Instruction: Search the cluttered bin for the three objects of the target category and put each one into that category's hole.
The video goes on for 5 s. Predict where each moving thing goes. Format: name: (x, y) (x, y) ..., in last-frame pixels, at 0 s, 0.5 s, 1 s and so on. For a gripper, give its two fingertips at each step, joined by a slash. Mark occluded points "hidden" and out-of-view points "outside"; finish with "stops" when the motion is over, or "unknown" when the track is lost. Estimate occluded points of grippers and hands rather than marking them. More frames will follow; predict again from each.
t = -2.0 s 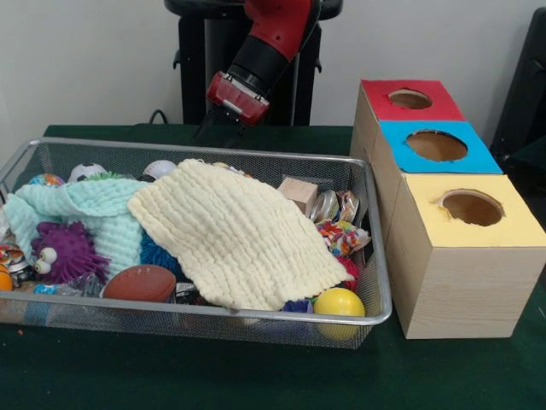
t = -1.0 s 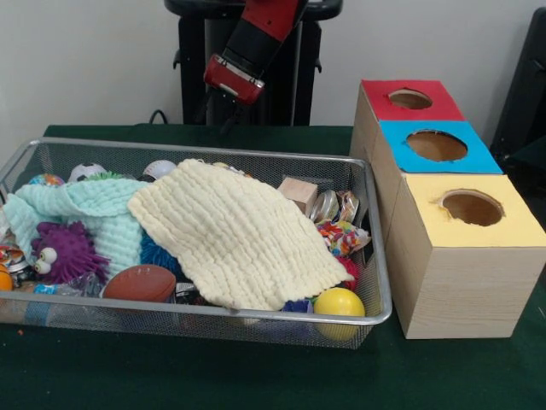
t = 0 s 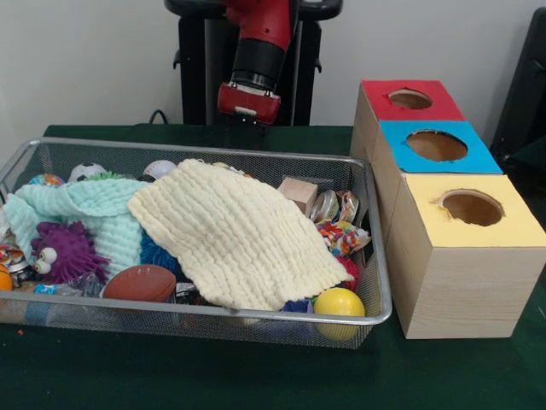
gripper: (251, 162)/(228, 157) (259, 170)/(234, 166) (252, 171)/(228, 166) (259, 169)/(236, 161) (268, 167)/(245, 159) (259, 167)/(237, 158) (246, 168)/(226, 158) (243, 166)/(223, 154) (238, 166)/(218, 154) (233, 168)/(213, 157) (232, 169)/(211, 159)

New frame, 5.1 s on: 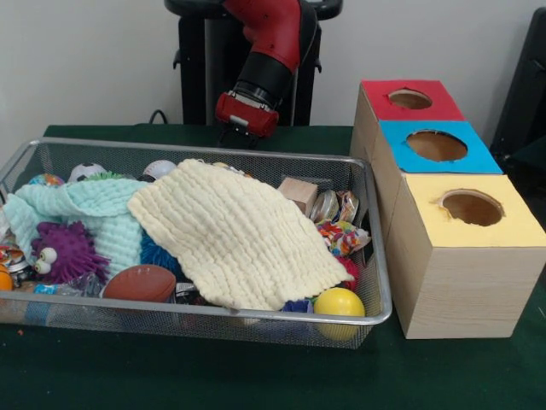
gripper: (232, 168)/(211, 159) (232, 169)/(212, 159) (231, 168)/(211, 157) (229, 164)/(210, 151) (224, 158)/(207, 145) (218, 156)/(201, 142) (217, 154)/(199, 140) (228, 158)/(208, 145) (226, 165)/(206, 154) (226, 165)/(205, 154) (221, 164)/(201, 153)

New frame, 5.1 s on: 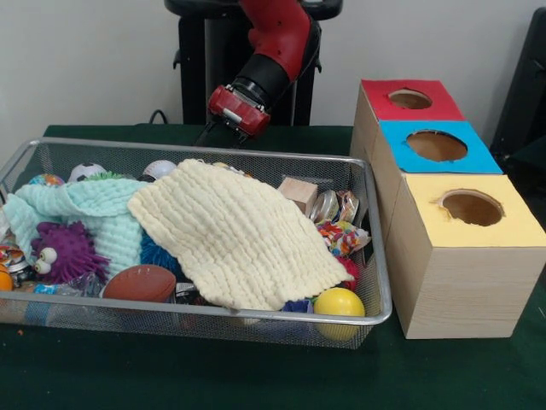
gripper: (216, 161)/(196, 148) (216, 155)/(196, 140) (218, 162)/(196, 149) (221, 176)/(198, 165) (215, 180)/(192, 169) (211, 179)/(188, 169) (202, 175)/(189, 169) (193, 171)/(193, 171) (194, 170)/(194, 170) (207, 156)/(207, 156) (212, 136)/(212, 136)

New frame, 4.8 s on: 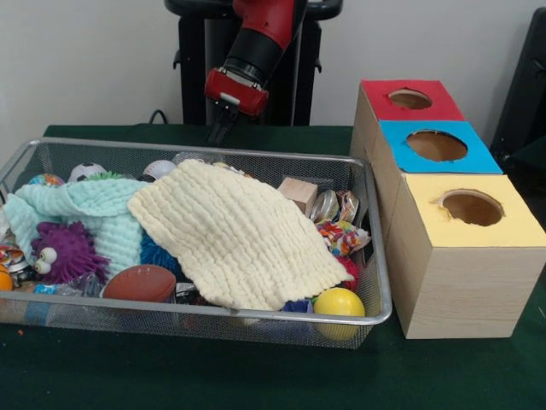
gripper: (210, 146)/(210, 146) (214, 129)/(214, 129) (214, 127)/(214, 127) (208, 129)/(206, 128) (219, 136)/(198, 127) (231, 152)/(210, 145) (237, 156)/(215, 152) (237, 154)/(215, 151) (237, 155)/(214, 151) (223, 153)/(203, 143) (213, 144)/(196, 131)

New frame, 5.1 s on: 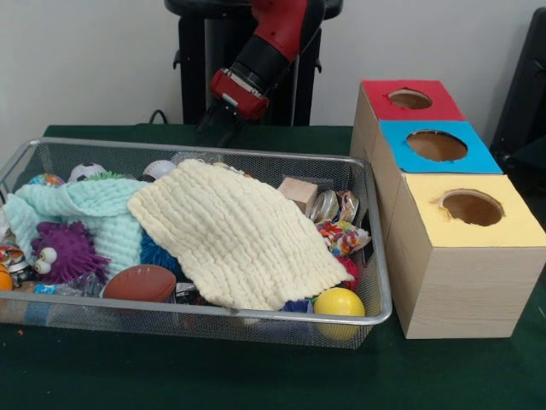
clear plastic bottle with blue label: (196, 160) (196, 160) (196, 160) (196, 160) (195, 160) (189, 142) hidden hidden hidden hidden hidden
gripper: (214, 144)/(197, 131) (226, 150)/(207, 140) (246, 162)/(223, 158) (233, 157)/(209, 151) (223, 157)/(201, 149) (215, 156)/(196, 146) (218, 150)/(200, 139) (223, 140)/(206, 129) (236, 145)/(216, 135) (250, 155)/(228, 148) (246, 161)/(224, 155)

